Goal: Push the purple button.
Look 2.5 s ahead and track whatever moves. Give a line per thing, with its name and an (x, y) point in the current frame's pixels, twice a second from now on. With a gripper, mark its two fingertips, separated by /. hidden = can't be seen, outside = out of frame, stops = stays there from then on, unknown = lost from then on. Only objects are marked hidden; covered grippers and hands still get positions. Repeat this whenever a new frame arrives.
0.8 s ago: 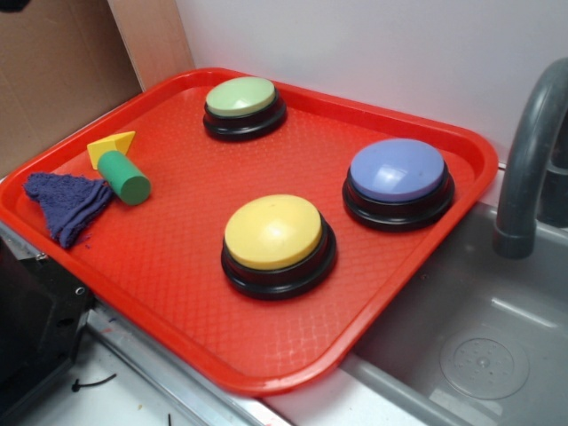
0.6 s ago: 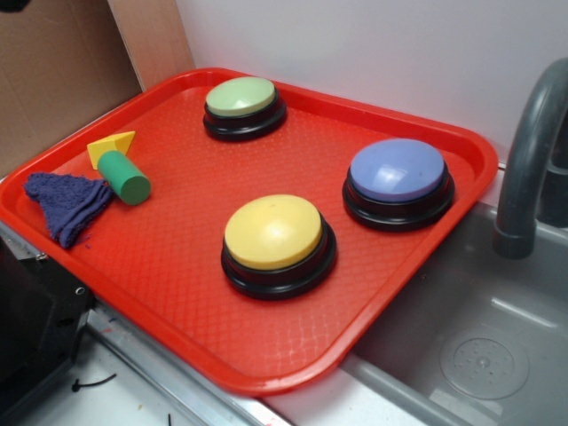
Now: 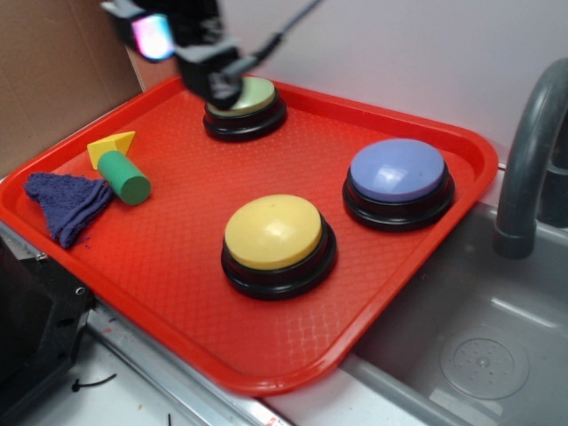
robot's right gripper: (169, 60)/(220, 93) (276, 93)/(331, 129) (323, 135)/(370, 173) (368, 161)/(410, 202) (369, 162)/(410, 203) (350, 144)/(392, 185)

